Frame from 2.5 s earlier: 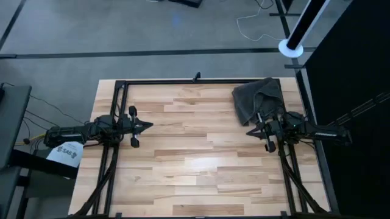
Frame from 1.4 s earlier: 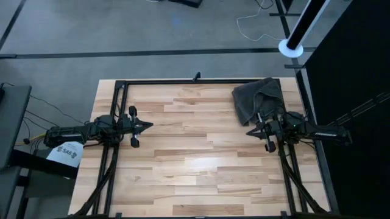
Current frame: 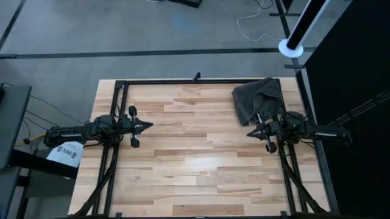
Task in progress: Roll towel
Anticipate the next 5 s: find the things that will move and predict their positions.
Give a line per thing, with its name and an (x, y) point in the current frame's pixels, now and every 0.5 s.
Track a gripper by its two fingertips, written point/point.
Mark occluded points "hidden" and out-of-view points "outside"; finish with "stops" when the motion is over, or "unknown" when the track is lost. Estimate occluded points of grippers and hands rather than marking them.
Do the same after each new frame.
dark grey towel: (257, 100) (257, 100) (257, 100) (257, 100) (257, 100) (257, 100) (257, 100) (257, 100) (255, 102) (222, 112) (211, 129)
right gripper: (246, 134)/(246, 136) (247, 136)/(247, 137) (246, 134)/(246, 134) (251, 127)/(251, 128) (259, 117)/(259, 120) (268, 107)/(268, 111) (255, 101)/(259, 106) (244, 99)/(252, 104) (241, 99)/(245, 102) (221, 103)/(224, 104) (216, 110)/(219, 111)

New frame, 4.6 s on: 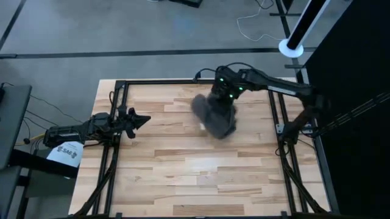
dark grey towel: (214, 114) (210, 133) (210, 132) (210, 132) (209, 132) (209, 131) (209, 131) (209, 131) (207, 130) (204, 130) (194, 133)
left gripper: (151, 117)/(151, 118) (151, 117)/(151, 119) (154, 123)/(154, 124) (154, 126)/(154, 127) (154, 128)/(154, 129) (154, 128)/(154, 129) (154, 126)/(154, 127) stops
right gripper: (216, 103)/(219, 105) (216, 112)/(219, 113) (217, 112)/(223, 115) (221, 130)/(227, 134) (213, 142)/(218, 149) (210, 138)/(213, 146) (210, 137)/(212, 144) (210, 135)/(212, 140) (208, 134)/(209, 137) (205, 133)/(206, 135) (193, 125)/(195, 128)

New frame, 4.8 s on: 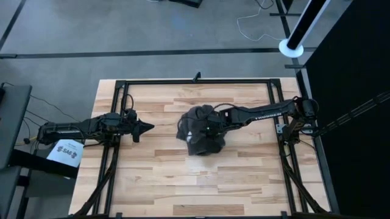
dark grey towel: (200, 131) (183, 137) (177, 155) (177, 155) (186, 155) (194, 155) (198, 142) (191, 137) (204, 156) (219, 160) (218, 162)
left gripper: (154, 126)/(154, 127) (152, 120)/(152, 120) (150, 117)/(150, 119) (172, 119)/(171, 130) (186, 120)/(184, 129) (199, 122)/(197, 129) (180, 106)/(178, 110) (143, 96)/(143, 101) (118, 87)/(119, 98) (166, 94)/(166, 96) (182, 106)/(180, 111)
right gripper: (201, 131)/(202, 133) (182, 117)/(183, 119) (185, 121)/(186, 123) (185, 125)/(186, 127) (188, 127)/(190, 129) (191, 129)/(193, 131) (219, 111)/(219, 113) (230, 113)/(231, 115) (238, 116)/(239, 118) (210, 99)/(211, 101) (206, 107)/(207, 108)

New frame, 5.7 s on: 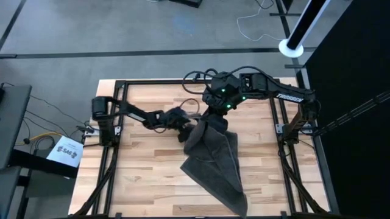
dark grey towel: (216, 164) (211, 159) (205, 155) (183, 148) (190, 141) (193, 141) (195, 142) (195, 142) (195, 140) (194, 133) (195, 126)
left gripper: (203, 123)/(199, 132) (176, 116)/(174, 122) (149, 109)/(148, 112) (136, 79)/(136, 82) (145, 77)/(145, 79) (151, 79)/(151, 82) (153, 80)/(153, 83) (153, 80)/(153, 83) (152, 79)/(152, 81) (148, 68)/(148, 71) (154, 57)/(154, 60)
right gripper: (201, 117)/(202, 119) (216, 129)/(218, 131) (232, 141)/(233, 143) (219, 111)/(219, 113) (218, 97)/(219, 99) (217, 96)/(218, 98) (217, 96)/(218, 98) (217, 96)/(218, 98) (217, 94)/(218, 96) (218, 81)/(219, 82) (219, 75)/(220, 76)

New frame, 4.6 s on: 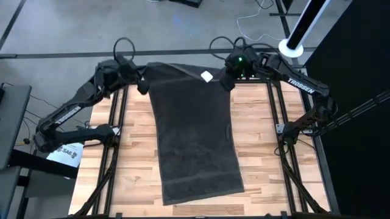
dark grey towel: (194, 132) (195, 123) (195, 122) (196, 137) (197, 140) (199, 144) (200, 146) stops
left gripper: (147, 66)/(147, 69) (155, 55)/(155, 57) (158, 71)/(157, 73) (158, 112)/(157, 115) (159, 128)/(158, 130) (160, 144)/(159, 146) (161, 153)/(160, 155) (162, 154)/(161, 155) (164, 154)/(163, 156) (167, 158)/(166, 159) (169, 161)/(168, 162)
right gripper: (218, 78)/(219, 80) (220, 74)/(221, 76) (223, 88)/(224, 90) (224, 118)/(225, 120) (225, 131)/(226, 133) (226, 145)/(227, 146) (226, 154)/(227, 156) (224, 158)/(226, 159) (223, 161)/(224, 163) stops

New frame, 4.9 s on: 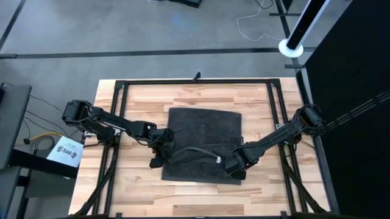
dark grey towel: (202, 146) (202, 146) (202, 146) (202, 146) (202, 146) (202, 146) (202, 146) (203, 143) (206, 140) (202, 126) (197, 126)
left gripper: (169, 161)/(168, 162) (169, 161)/(168, 162) (170, 158)/(167, 160) (171, 147)/(165, 151) (171, 145)/(163, 149) (174, 159)/(166, 165) (176, 165)/(171, 169) (179, 159)/(175, 162) (182, 150)/(178, 153) (176, 127)/(173, 130) (169, 124)/(161, 128)
right gripper: (222, 162)/(224, 164) (220, 159)/(221, 161) (218, 155)/(219, 159) (222, 145)/(223, 152) (228, 130)/(227, 143) (227, 129)/(224, 142) (226, 128)/(222, 141) (224, 125)/(220, 138) (222, 121)/(218, 134) (222, 106)/(219, 120) (222, 100)/(219, 116)

